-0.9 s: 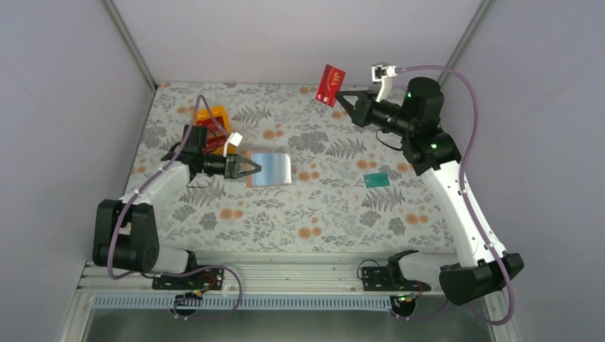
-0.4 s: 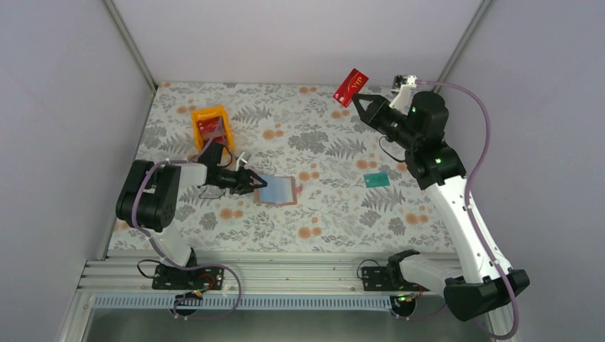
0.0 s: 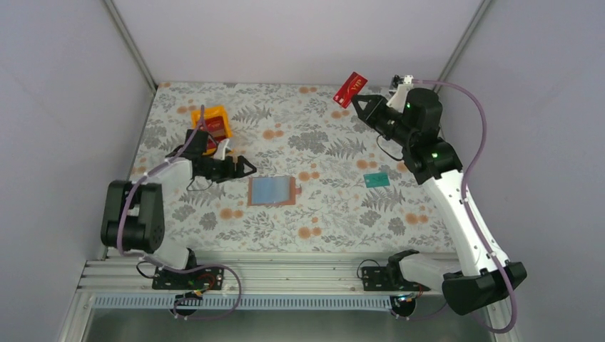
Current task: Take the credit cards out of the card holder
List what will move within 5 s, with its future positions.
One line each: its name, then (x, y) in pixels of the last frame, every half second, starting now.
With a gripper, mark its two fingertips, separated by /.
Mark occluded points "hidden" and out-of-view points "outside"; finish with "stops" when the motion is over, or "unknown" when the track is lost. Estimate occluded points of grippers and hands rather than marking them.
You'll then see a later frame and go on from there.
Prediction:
red VIP card: (350, 90) (294, 90) (262, 102) (263, 115) (268, 135) (289, 121) hidden hidden hidden hidden hidden
robot's left gripper: (241, 175)/(257, 169) (245, 103)/(253, 124) (256, 100)/(255, 121) (257, 116)/(257, 116) (267, 140)/(267, 140) (272, 140)/(272, 150) (267, 82)/(278, 118) (300, 108)/(299, 138) (312, 110)/(311, 128) (308, 118)/(308, 118) (254, 114)/(254, 114)
robot's right gripper: (353, 98)/(353, 98) (299, 98)/(299, 98) (266, 112)/(267, 112) (263, 115)/(274, 100) (264, 127)/(276, 110) (273, 130)/(273, 130) (314, 110)/(314, 110) (310, 116)/(310, 116) (309, 115)/(309, 116) (308, 115)/(308, 116) (313, 85)/(324, 111)

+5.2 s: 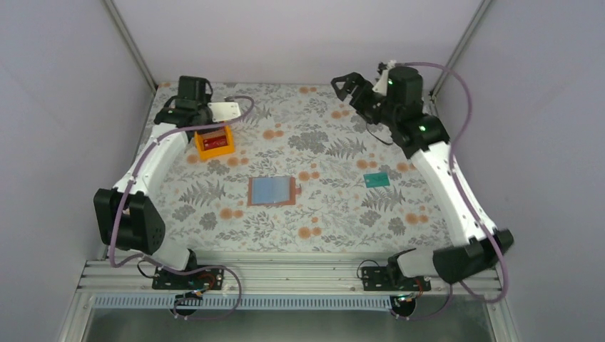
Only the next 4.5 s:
robot's left gripper: (216, 110)/(216, 110) (213, 113)/(213, 113) (214, 118)/(214, 118) (215, 121)/(215, 121) (211, 114)/(216, 129) (209, 94)/(221, 119) (177, 79)/(210, 88) (176, 143)/(206, 145) (172, 145)/(203, 146) (177, 141)/(208, 142)
robot's right gripper: (333, 81)/(352, 100) (359, 76)/(384, 91) (360, 77)/(387, 91) (360, 78)/(386, 91) (358, 78)/(384, 91) (362, 77)/(390, 90) (383, 108)/(412, 122) (396, 147)/(422, 160) (385, 147)/(412, 154) (374, 146)/(402, 148)

